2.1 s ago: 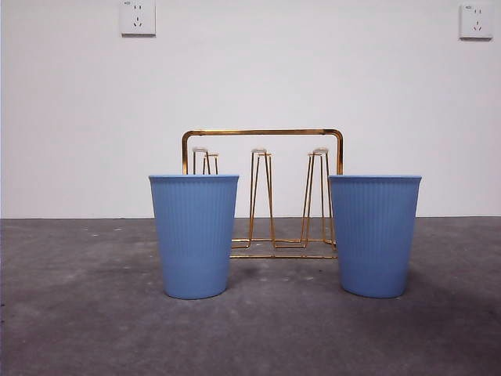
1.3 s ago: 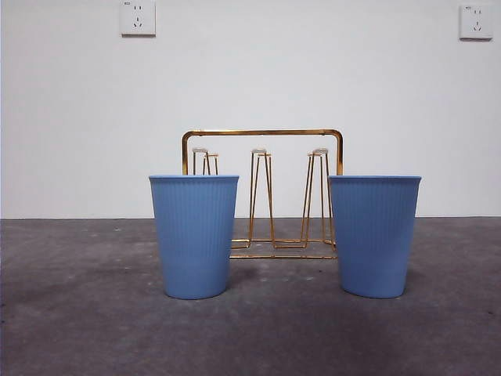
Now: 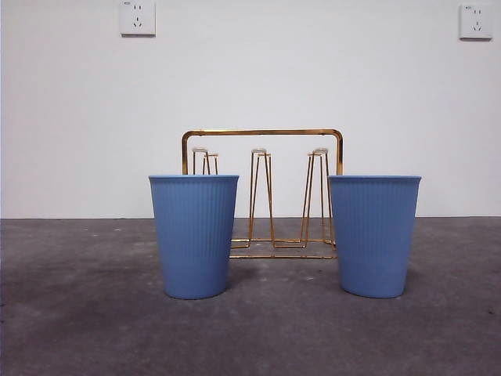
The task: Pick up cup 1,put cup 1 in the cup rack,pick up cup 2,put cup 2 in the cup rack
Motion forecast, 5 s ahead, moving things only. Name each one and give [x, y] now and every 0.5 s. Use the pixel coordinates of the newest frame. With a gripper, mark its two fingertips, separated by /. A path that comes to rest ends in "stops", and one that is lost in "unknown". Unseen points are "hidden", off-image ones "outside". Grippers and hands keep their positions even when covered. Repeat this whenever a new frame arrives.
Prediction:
blue ribbed cup: [374, 233] [374, 233] [373, 231] [372, 139] [371, 5] hidden hidden hidden hidden hidden hidden
right gripper: outside [408, 95]/[485, 137] [384, 190]/[429, 200] [404, 201]/[412, 203] outside outside outside outside outside outside outside

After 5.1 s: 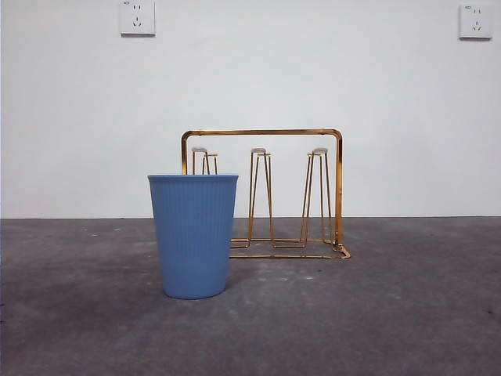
blue ribbed cup: hidden hidden hidden hidden [326, 33] [323, 96] [316, 144] [317, 183] [320, 190] [322, 190] [315, 188]
left gripper: outside outside outside outside outside [302, 74]/[339, 63] [297, 122]/[333, 116] [298, 158]/[333, 155] [295, 171]/[337, 167] [290, 179]/[342, 172] [282, 171]/[341, 156]

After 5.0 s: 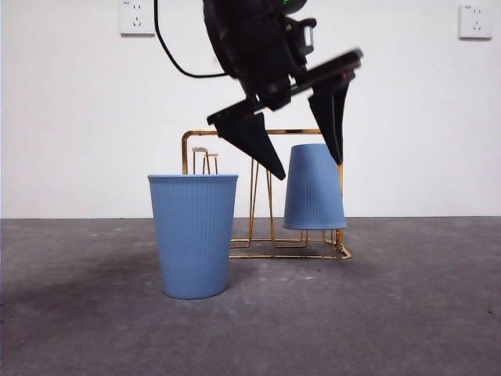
blue ribbed cup: [194, 234] [194, 234] [194, 234] [200, 146] [209, 6] hidden hidden hidden hidden hidden hidden

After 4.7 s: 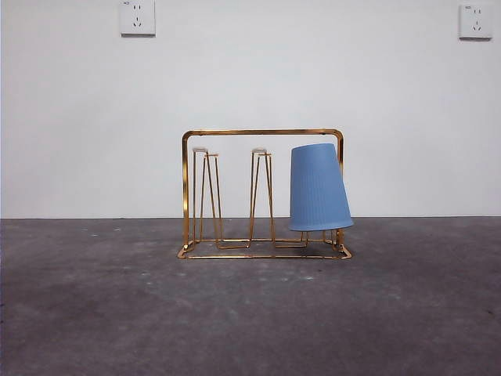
blue ribbed cup: hidden hidden hidden hidden [182, 9] [178, 47] [194, 98] [196, 149] [198, 186] [194, 188] [193, 187]
left gripper: outside outside outside outside outside [156, 28]/[205, 24] [175, 85]/[221, 82] [179, 134]/[225, 135] [180, 172]/[226, 176] [155, 200]/[209, 203] [112, 142]/[173, 124]

